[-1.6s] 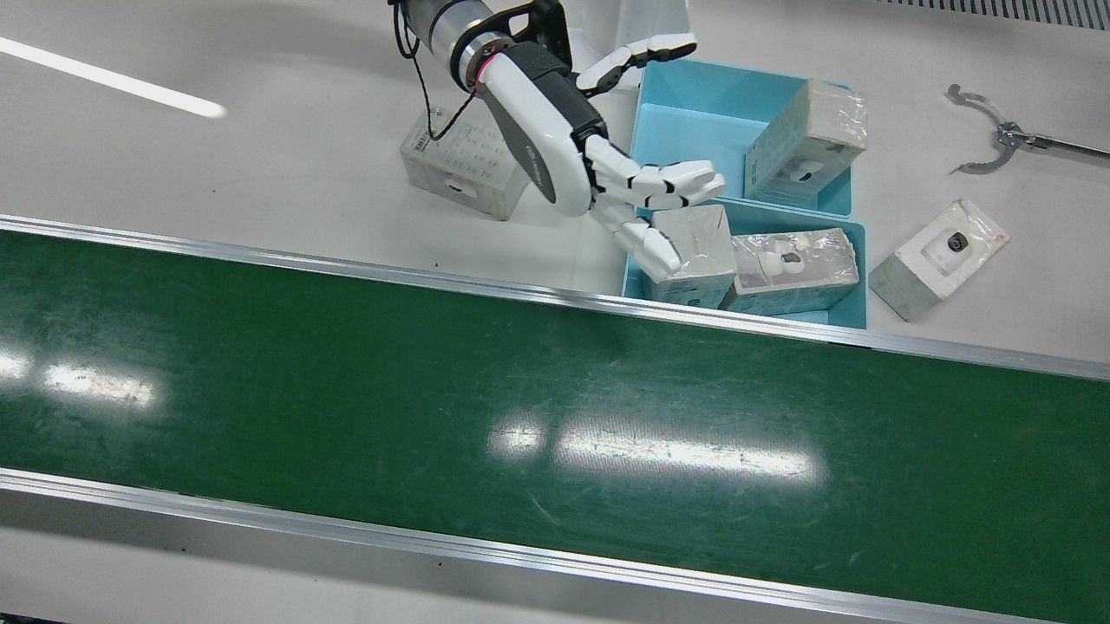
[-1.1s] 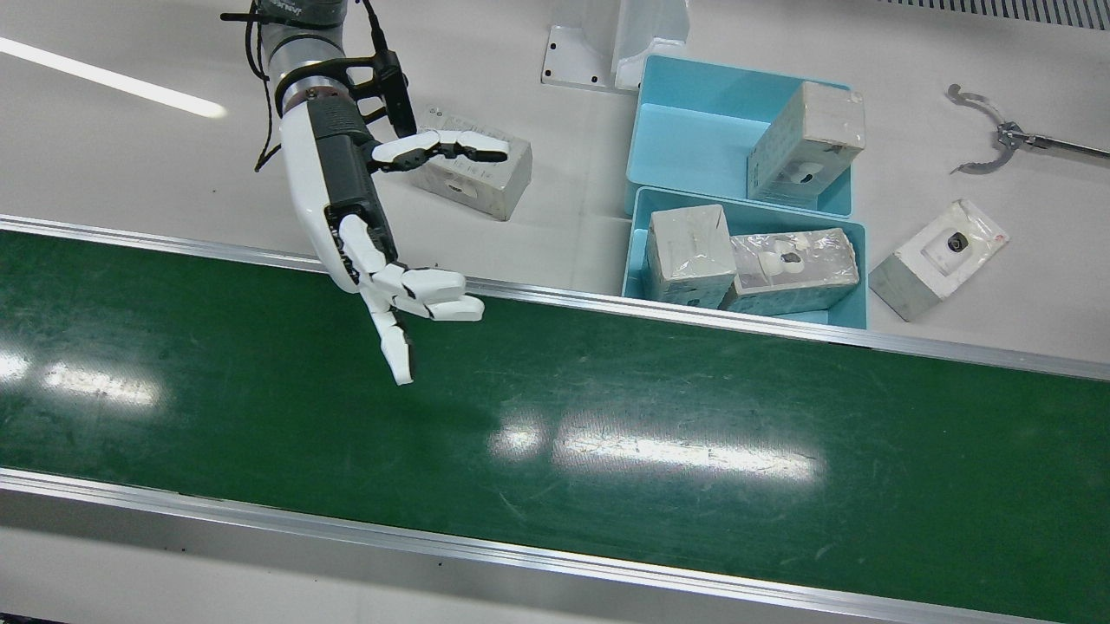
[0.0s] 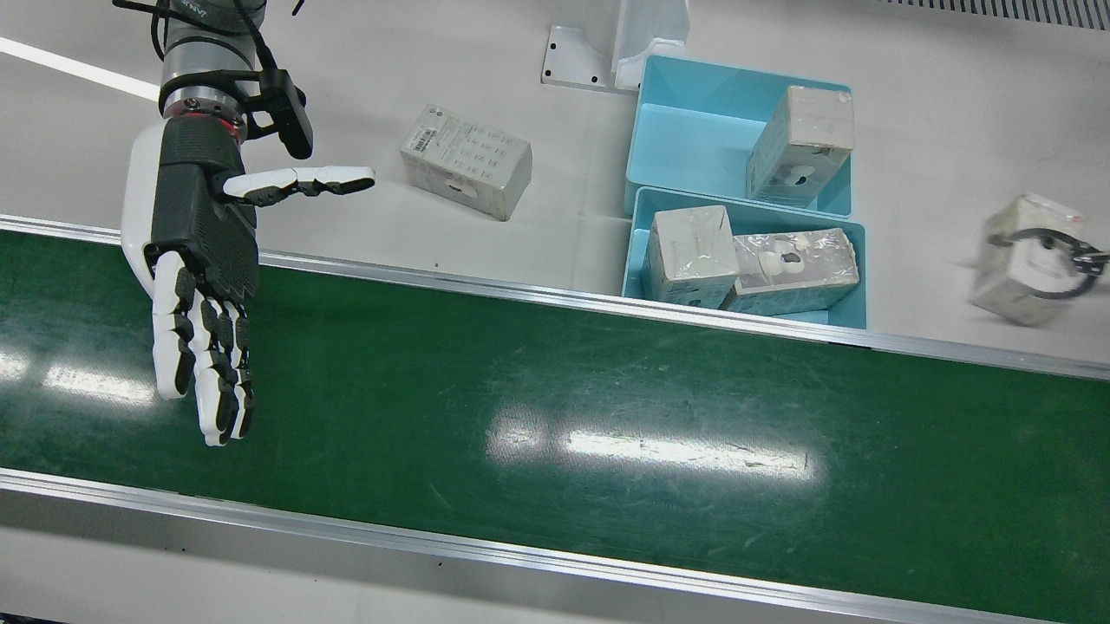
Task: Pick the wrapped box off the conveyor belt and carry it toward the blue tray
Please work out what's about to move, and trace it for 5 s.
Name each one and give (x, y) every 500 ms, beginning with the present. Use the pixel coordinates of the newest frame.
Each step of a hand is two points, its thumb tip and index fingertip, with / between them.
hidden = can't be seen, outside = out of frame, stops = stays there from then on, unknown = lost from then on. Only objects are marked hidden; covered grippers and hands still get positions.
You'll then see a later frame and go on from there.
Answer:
plastic-wrapped white box: hidden hidden (1107, 497) (1099, 503) (1087, 509) (1072, 504) (1058, 498) (1044, 492) (1031, 486) (1009, 480) (982, 475)
plastic-wrapped white box: (690, 258) (690, 258) (690, 258) (690, 258) (690, 258) (690, 258) (687, 265) (686, 272) (688, 275) (882, 177) (1015, 109)
long metal grabber tool: (1061, 263) (1018, 208) (975, 153) hidden hidden (968, 208) (934, 246) (905, 276) (905, 272) (1008, 172) (1060, 123)
white and black robot hand: (373, 177)/(173, 395) (353, 163)/(163, 389) (333, 150)/(153, 382) (319, 143)/(149, 375) (305, 142)/(144, 370) (274, 141)/(114, 372) (224, 139)/(50, 371) (202, 163)/(21, 406) (236, 231)/(71, 509) (277, 226)/(136, 497) (304, 220)/(179, 484)

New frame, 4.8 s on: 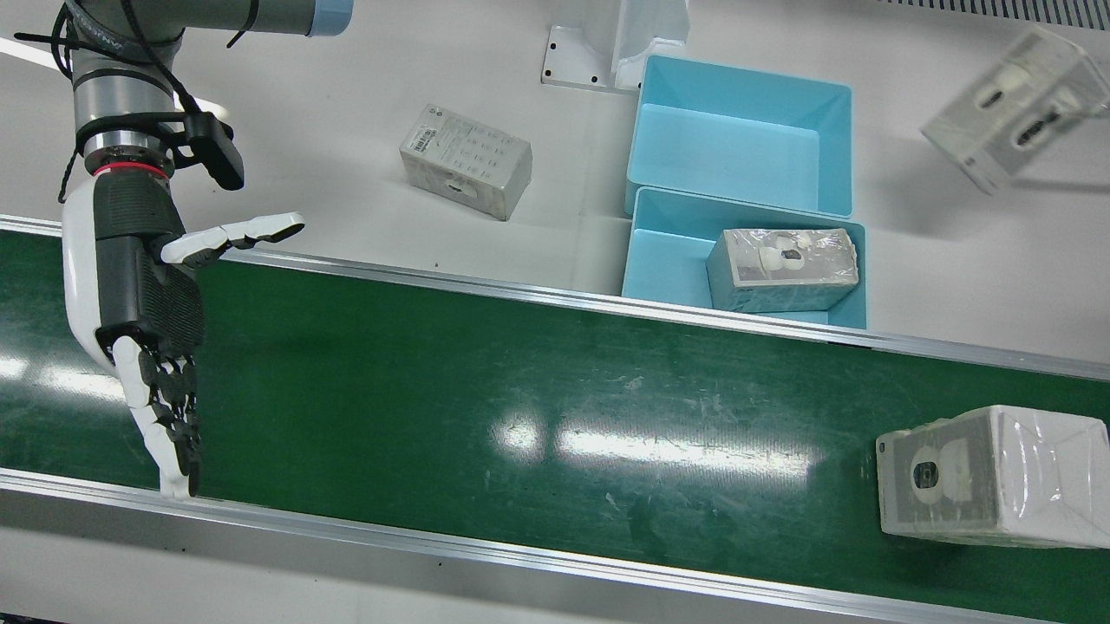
plastic-wrapped white box: (994, 477) (960, 471) (926, 465) (891, 460) (853, 455) (813, 449) (773, 443) (736, 437) (700, 432) (664, 427) (626, 421)
wrapped white box with camera picture: (782, 270) (782, 270) (782, 270) (782, 270) (838, 218) hidden hidden hidden hidden hidden hidden
long metal grabber tool: (1079, 104) (1026, 158) (972, 212) (938, 241) (974, 201) (1004, 153) (1002, 127) (1001, 116) stops
white and black robot hand: (303, 220)/(179, 485) (306, 219)/(180, 480) (309, 217)/(182, 475) (294, 216)/(155, 472) (282, 221)/(130, 474) (282, 228)/(131, 477) (284, 233)/(139, 477) (285, 240)/(145, 478) stops

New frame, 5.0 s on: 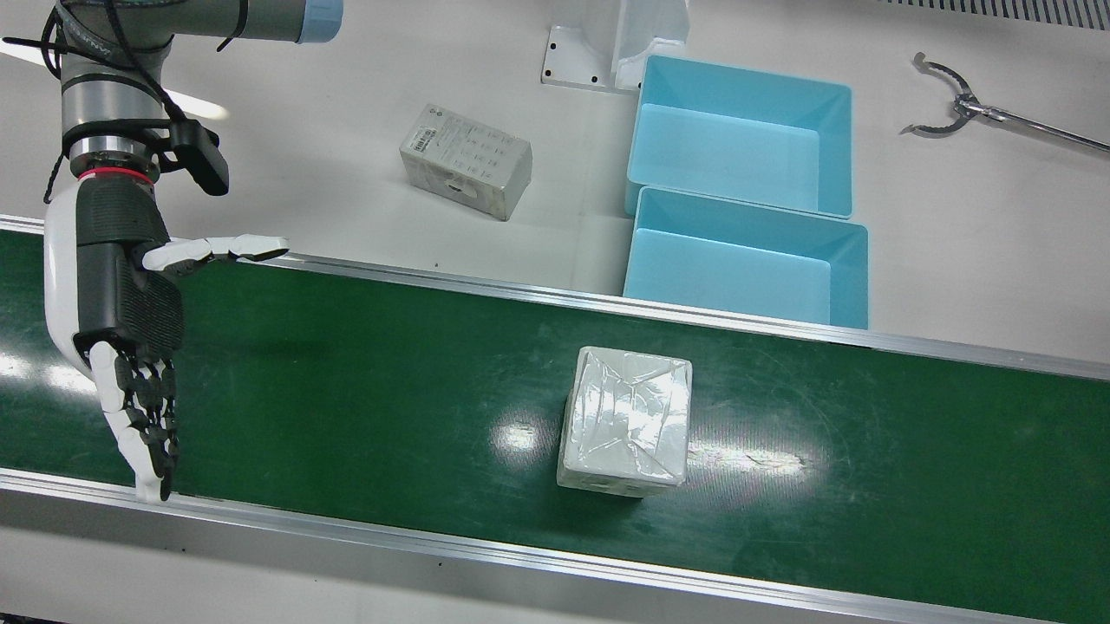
plastic-wrapped white box: (624, 421) (584, 416) (543, 411) (502, 406) (463, 400) (425, 395) (396, 384) (384, 364) (429, 298) (521, 196) (640, 120)
white and black robot hand: (288, 248)/(151, 482) (309, 256)/(181, 492) (329, 265)/(211, 503) (350, 274)/(241, 513) (376, 284)/(270, 516) (403, 294)/(300, 518) (420, 295)/(336, 501) (422, 280)/(381, 448) (457, 214)/(449, 368) (517, 106)/(535, 267) (620, 35)/(650, 184)

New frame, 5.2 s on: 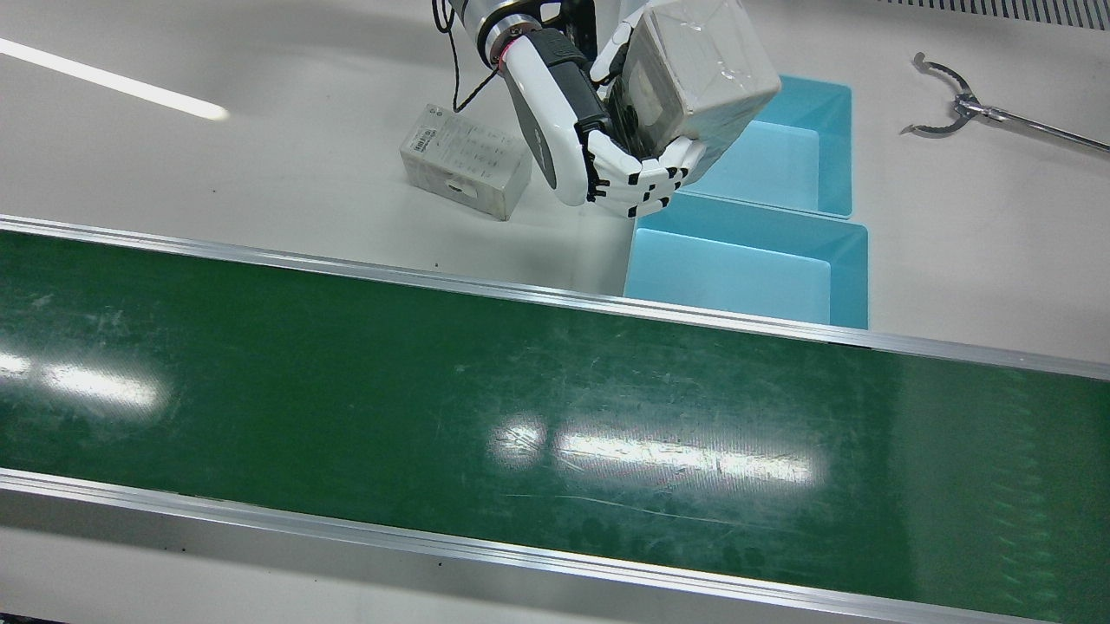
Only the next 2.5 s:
plastic-wrapped white box: (696, 87) (718, 111) (740, 135) (724, 174) (706, 214) (689, 254)
white and black robot hand: (668, 3)/(702, 147) (683, 26)/(727, 159) (699, 48)/(752, 170) (643, 47)/(641, 197) (586, 46)/(528, 225) (529, 45)/(416, 252)

